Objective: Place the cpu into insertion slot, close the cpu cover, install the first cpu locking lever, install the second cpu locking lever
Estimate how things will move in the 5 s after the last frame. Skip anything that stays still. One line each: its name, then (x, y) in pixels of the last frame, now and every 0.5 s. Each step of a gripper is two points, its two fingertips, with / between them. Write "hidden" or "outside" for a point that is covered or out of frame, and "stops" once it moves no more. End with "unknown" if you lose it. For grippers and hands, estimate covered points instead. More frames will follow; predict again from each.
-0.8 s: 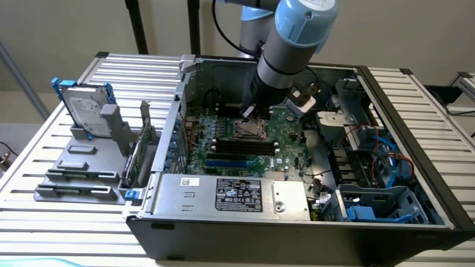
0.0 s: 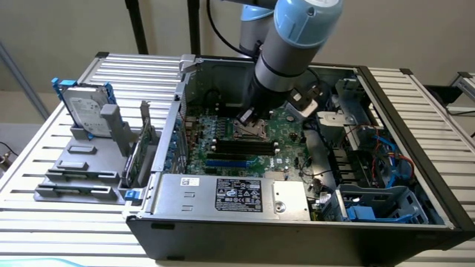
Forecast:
gripper: (252, 125)/(252, 125) (248, 127)/(248, 127) (242, 128)/(242, 127) (239, 128)/(239, 128) (237, 129)/(237, 129) (236, 131)/(236, 131) (234, 133)/(234, 133) stops

